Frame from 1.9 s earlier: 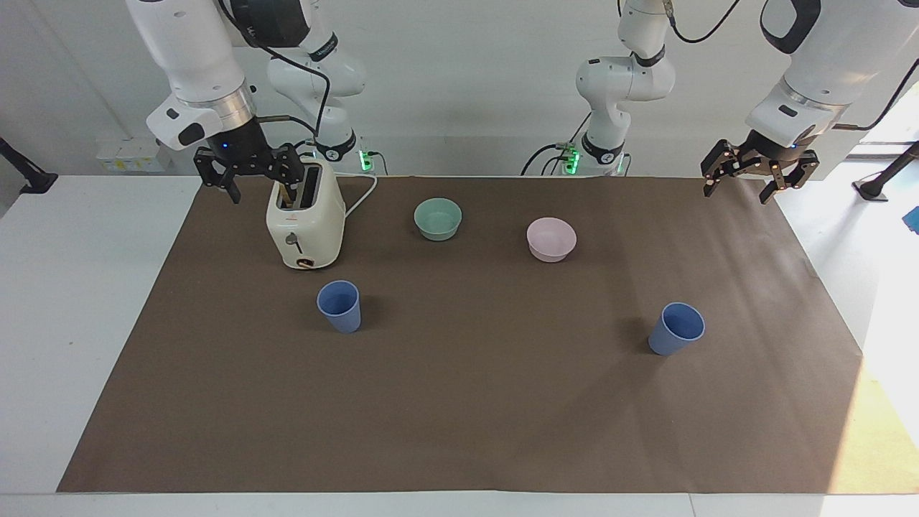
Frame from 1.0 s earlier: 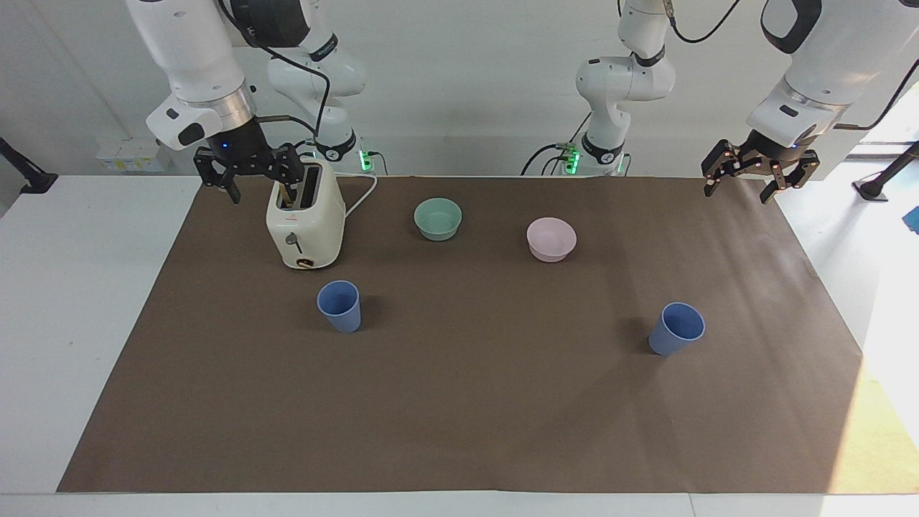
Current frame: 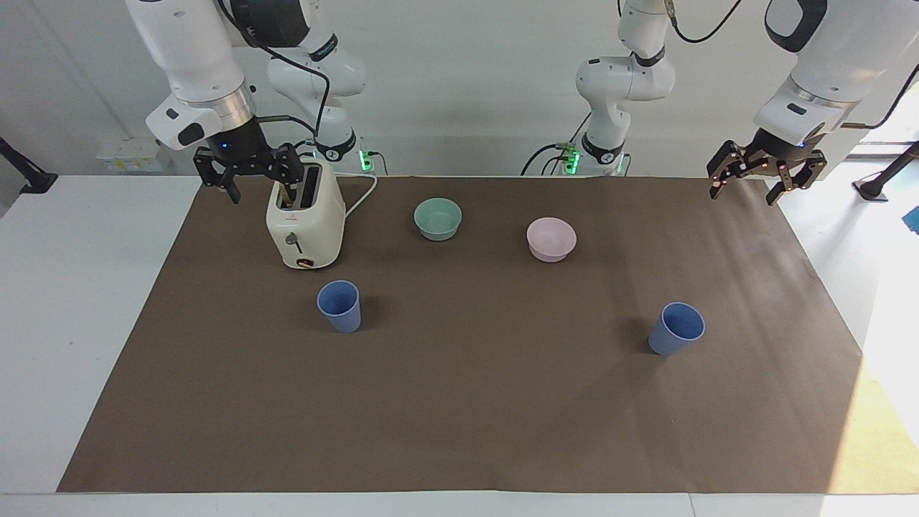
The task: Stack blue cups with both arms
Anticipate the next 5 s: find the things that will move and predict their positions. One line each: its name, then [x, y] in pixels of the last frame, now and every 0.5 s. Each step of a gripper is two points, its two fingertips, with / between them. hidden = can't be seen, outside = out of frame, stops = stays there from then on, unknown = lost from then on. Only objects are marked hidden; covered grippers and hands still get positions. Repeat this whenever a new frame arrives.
robot's left gripper: [717, 195]/[770, 200] [717, 195]/[770, 200] [717, 195]/[770, 200] [717, 195]/[770, 200] [717, 195]/[770, 200] [716, 195]/[769, 200] [715, 195]/[768, 200] [719, 201]/[773, 206] [723, 211]/[778, 215] [718, 267]/[771, 272] [707, 314]/[748, 316]

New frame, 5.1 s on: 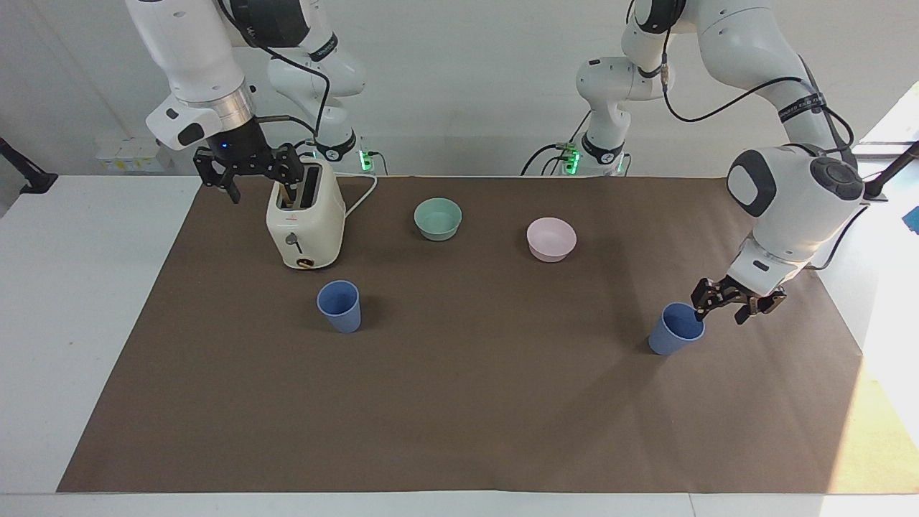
blue cup: [676, 327] [676, 327] [659, 323] [600, 314] [519, 296] [497, 289] stops
robot's left gripper: [702, 318]/[740, 320] [684, 324]/[713, 325] [689, 325]/[691, 325] [610, 319]/[612, 319] [534, 298]/[536, 298] [509, 292]/[519, 291] [508, 286]/[548, 285] [595, 251]/[639, 255] [685, 221]/[734, 228] [695, 195]/[746, 202] [695, 193]/[746, 199]
robot's right gripper: [239, 199]/[291, 197] [239, 199]/[291, 197] [239, 199]/[291, 197] [239, 199]/[291, 197] [239, 199]/[291, 197] [239, 199]/[291, 197] [239, 199]/[291, 197] [239, 199]/[291, 197] [235, 205]/[286, 203] [244, 227]/[293, 226] [264, 262]/[310, 260]

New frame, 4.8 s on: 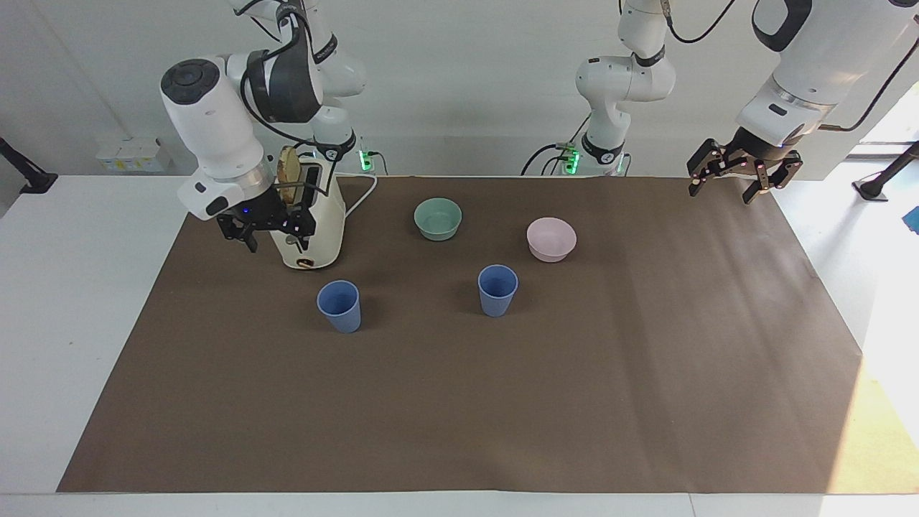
blue cup: [339, 306] [339, 306] [339, 306] [340, 306] [348, 300] [393, 273] [459, 247] [495, 244] [498, 258] [498, 264] [498, 279]
robot's right gripper: [256, 247]/[303, 245] [301, 282]/[345, 279] [294, 298]/[337, 297] [312, 306]/[335, 305] [325, 305]/[327, 305] [370, 271]/[372, 271] [458, 234]/[461, 234] [474, 240]/[477, 240] [479, 256]/[481, 256] [478, 262]/[480, 262] [462, 266]/[485, 266]

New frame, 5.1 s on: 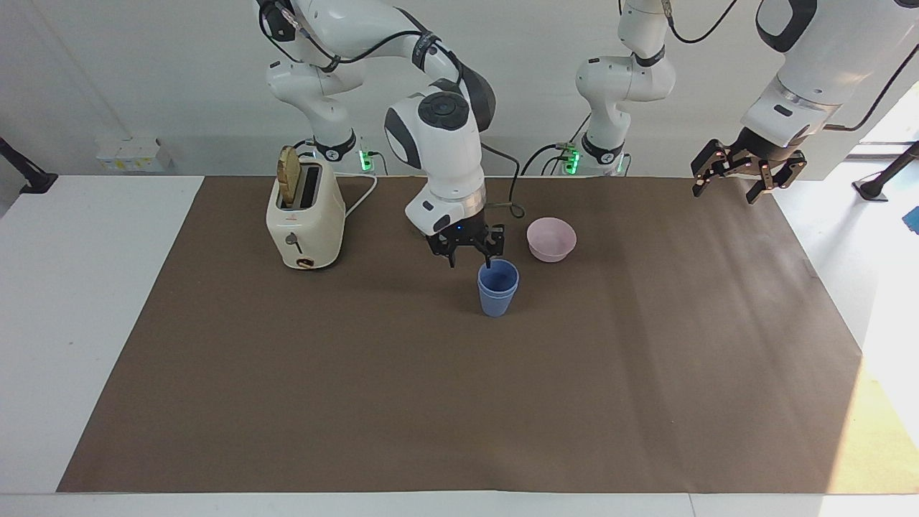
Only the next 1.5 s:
robot's right gripper: [454, 265]/[485, 265] [373, 224]/[421, 227] [286, 184]/[339, 185] [238, 178]/[292, 178]

